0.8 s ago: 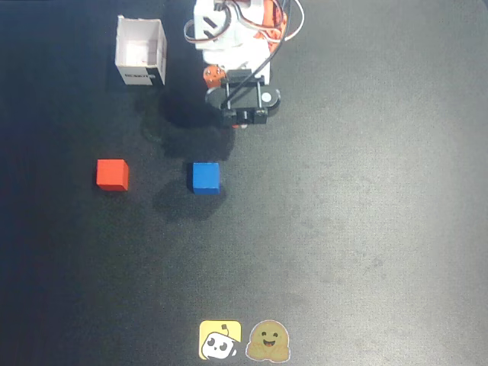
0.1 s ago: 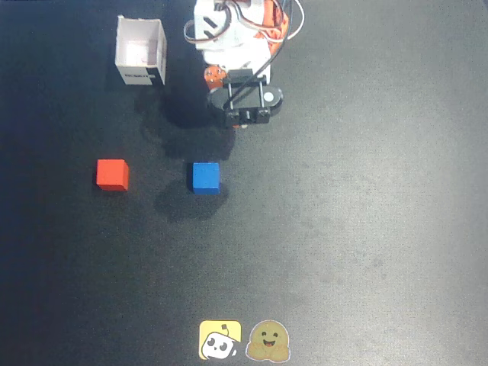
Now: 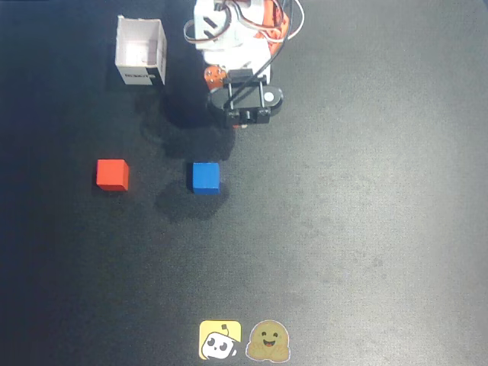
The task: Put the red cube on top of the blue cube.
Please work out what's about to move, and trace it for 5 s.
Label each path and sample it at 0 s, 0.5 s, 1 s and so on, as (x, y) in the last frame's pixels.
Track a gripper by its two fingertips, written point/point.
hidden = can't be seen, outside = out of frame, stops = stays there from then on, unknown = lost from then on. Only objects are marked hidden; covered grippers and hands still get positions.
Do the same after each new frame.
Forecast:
red cube: (112, 175) (112, 175) (112, 175) (112, 175) (112, 175) (112, 175) (112, 175) (115, 175) (117, 175) (120, 175) (135, 173)
gripper: (239, 125)/(239, 125) (239, 126)/(239, 126) (237, 142)/(228, 142) (224, 158)/(194, 155) (172, 172)/(143, 164) (125, 177)/(97, 168) (119, 176)/(89, 170) (126, 176)/(89, 172) (134, 180)/(107, 178) (136, 178)/(118, 176) (128, 169)/(109, 166)

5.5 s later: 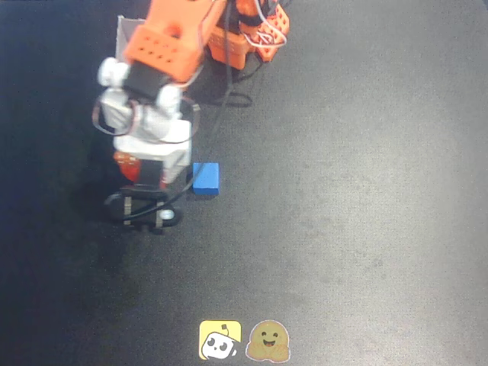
red cube: (150, 172) (183, 169) (201, 166) (202, 167) stops
gripper: (165, 182)/(144, 179) (200, 181)/(180, 180) (217, 176)/(197, 176) (218, 179)/(198, 178) (219, 174)/(199, 173) (219, 174)/(197, 172) (220, 171)/(195, 168) (215, 171)/(179, 167) (216, 138)/(212, 138) (233, 113)/(233, 113) (238, 127)/(238, 127)

